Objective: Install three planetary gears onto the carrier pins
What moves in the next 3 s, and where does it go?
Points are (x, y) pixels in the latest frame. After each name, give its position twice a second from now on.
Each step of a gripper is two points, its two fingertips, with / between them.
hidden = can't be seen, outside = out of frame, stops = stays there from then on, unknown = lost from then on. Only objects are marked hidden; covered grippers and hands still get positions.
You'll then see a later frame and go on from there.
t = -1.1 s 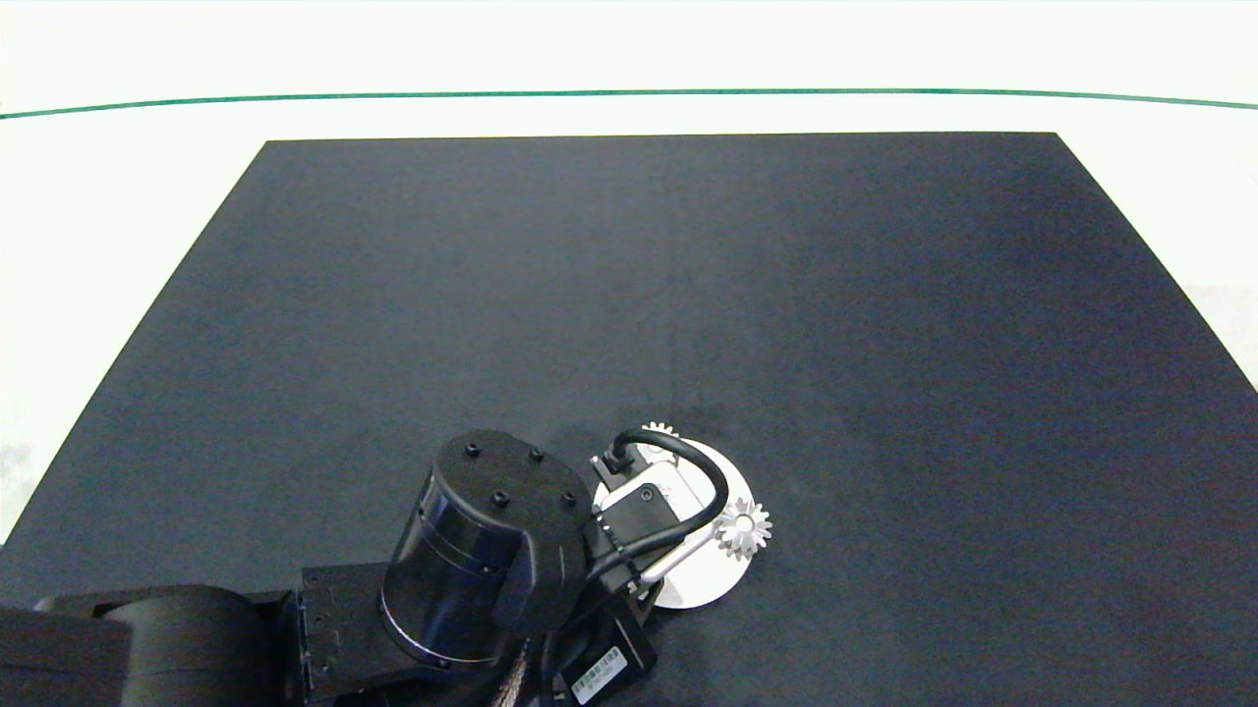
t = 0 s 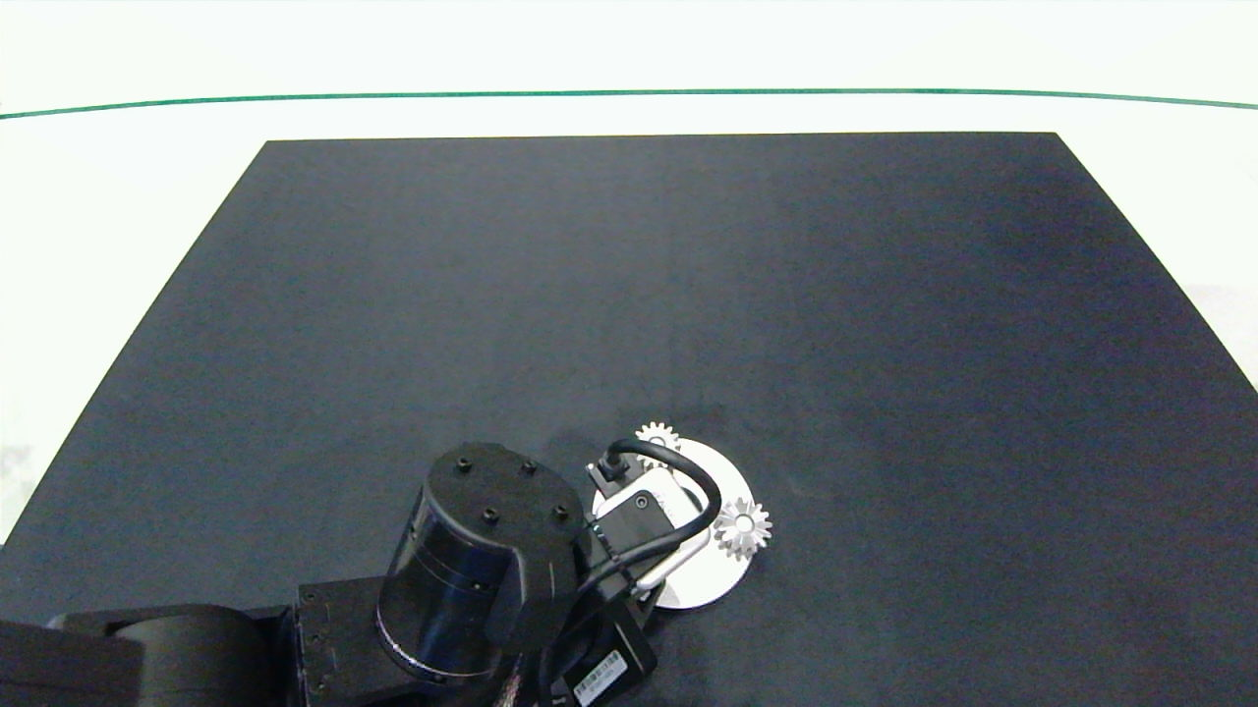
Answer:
robot's left gripper: (631, 543)/(637, 553) (631, 547)/(637, 557) (633, 549)/(639, 560) (601, 503)/(675, 619) (599, 497)/(674, 612) (364, 349)/(468, 410) (1, 340)/(191, 383)

